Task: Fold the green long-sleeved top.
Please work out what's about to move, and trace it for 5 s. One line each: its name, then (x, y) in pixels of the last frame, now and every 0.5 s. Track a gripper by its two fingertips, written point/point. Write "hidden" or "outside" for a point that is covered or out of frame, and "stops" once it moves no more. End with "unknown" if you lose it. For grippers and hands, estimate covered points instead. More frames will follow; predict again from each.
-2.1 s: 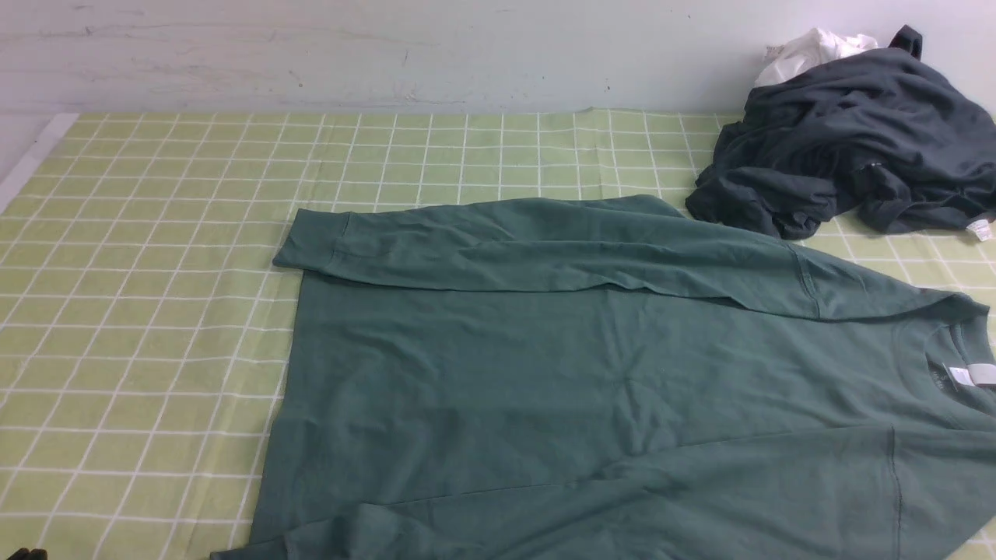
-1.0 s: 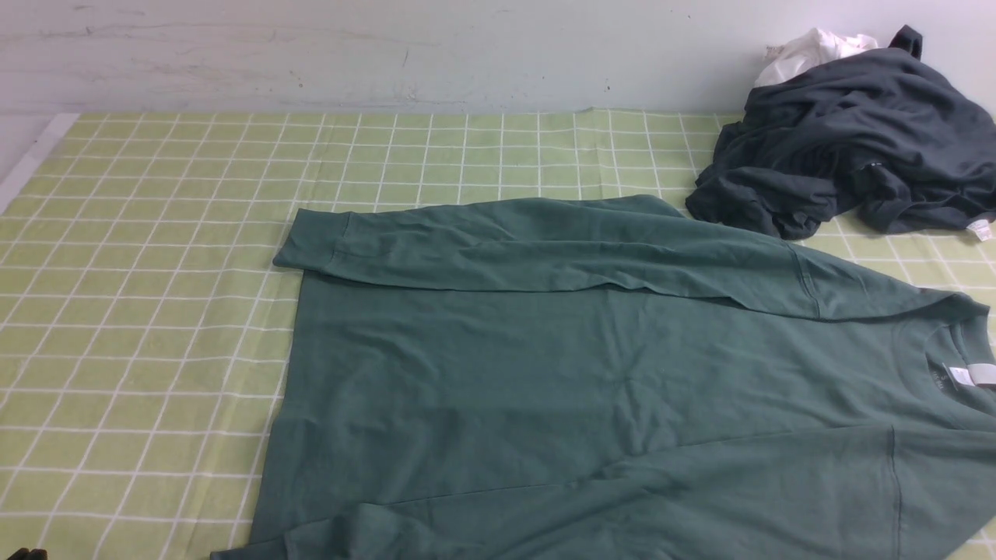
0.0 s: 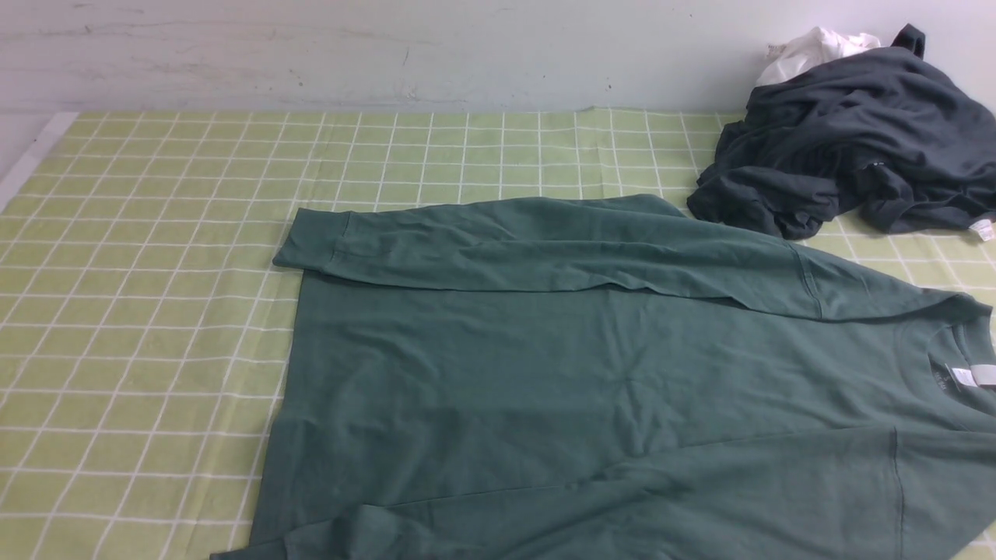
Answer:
robot's left gripper: outside outside (194, 554)/(208, 553) outside (282, 466)/(282, 466) (305, 240)/(305, 240) (325, 170)/(325, 170) (308, 222)/(323, 225) (286, 234)/(326, 238) (279, 260)/(308, 260) (292, 158)/(295, 158)
robot's right gripper: outside outside (847, 455)/(847, 455) (825, 453)/(825, 453) (826, 454)/(826, 454) (837, 456)/(837, 456) (840, 454)/(840, 454) (840, 453)/(840, 453) (833, 449)/(833, 449) stops

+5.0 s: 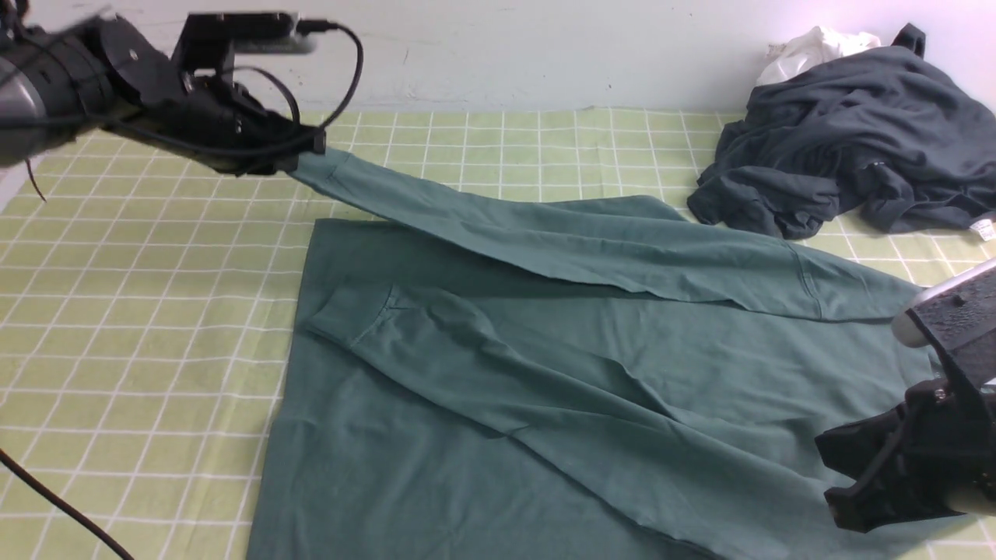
robot's left gripper: (292, 158)/(295, 158) (295, 297)/(298, 298) (273, 447)/(279, 449) outside outside outside outside outside outside outside outside
robot's right gripper: (831, 448)/(831, 448) (828, 453)/(828, 453) (825, 457)/(825, 457) (824, 468)/(824, 468) (818, 469)/(818, 469) (814, 477)/(814, 477) (810, 478)/(810, 478) (810, 480)/(810, 480) (809, 480)/(809, 480) (803, 398)/(805, 391) outside/(963, 544)

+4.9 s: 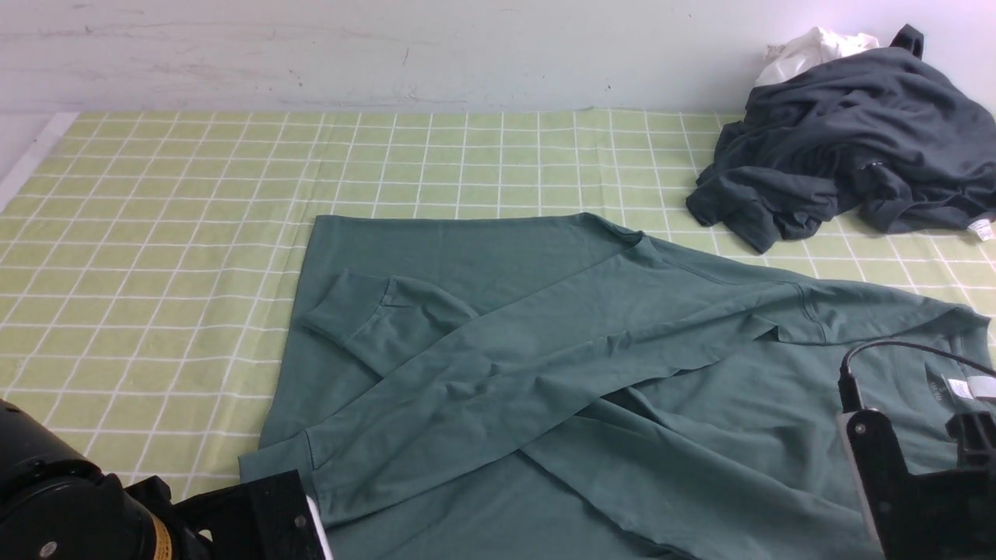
green long-sleeved top: (608, 411) (608, 411) (604, 409) (570, 361) (573, 338) (573, 339) (573, 341) (579, 316) (587, 289) (604, 283) (604, 284)
robot's left gripper: outside outside outside (237, 301)/(237, 301) (262, 319)/(262, 320) (269, 409)/(295, 423) (281, 403)/(282, 404) (261, 211)/(263, 212) (306, 151)/(307, 152) (292, 160)/(308, 168) (295, 161)/(317, 168)
robot's right gripper: outside/(950, 548) outside/(922, 530) (913, 520)/(913, 518) (872, 294)/(872, 293) (841, 271)/(841, 270) (820, 298)/(821, 297) (818, 297)/(819, 297) (837, 267)/(838, 266) (792, 230)/(793, 229) (780, 213)/(782, 211) (835, 198)/(862, 189)

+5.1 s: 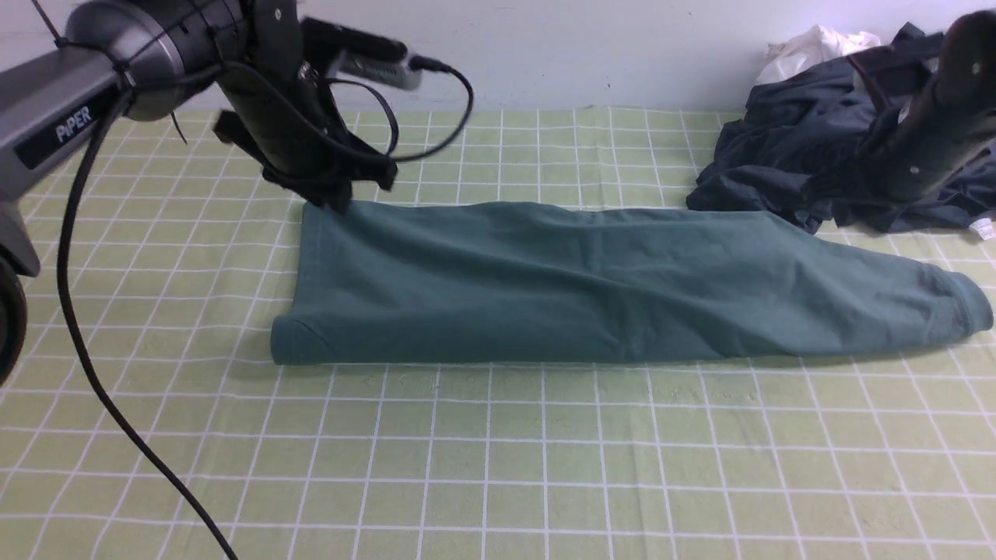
green long-sleeved top: (604, 285) (604, 288) (604, 288) (604, 288) (665, 288) (629, 272) (571, 299) stops
robot's left gripper: (326, 199)/(342, 203) (318, 315)/(327, 318) (217, 133)/(231, 138) outside outside outside outside outside/(5, 399) outside outside outside
robot's right gripper: (839, 222)/(862, 216) (962, 319)/(976, 318) (972, 261)/outside (926, 327)/(955, 333) outside (643, 116)/(645, 116) (419, 223)/(450, 217) (443, 289)/(457, 284) (430, 159)/(434, 157) outside (989, 272)/(994, 269)

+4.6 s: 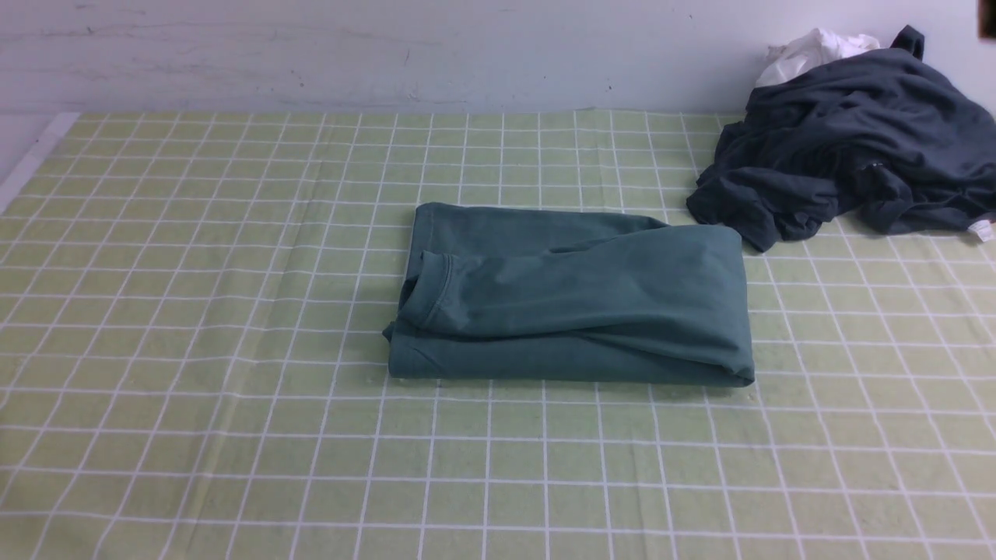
robot's right gripper: outside (988, 340)/(994, 337) (944, 497)/(950, 495) outside outside stops

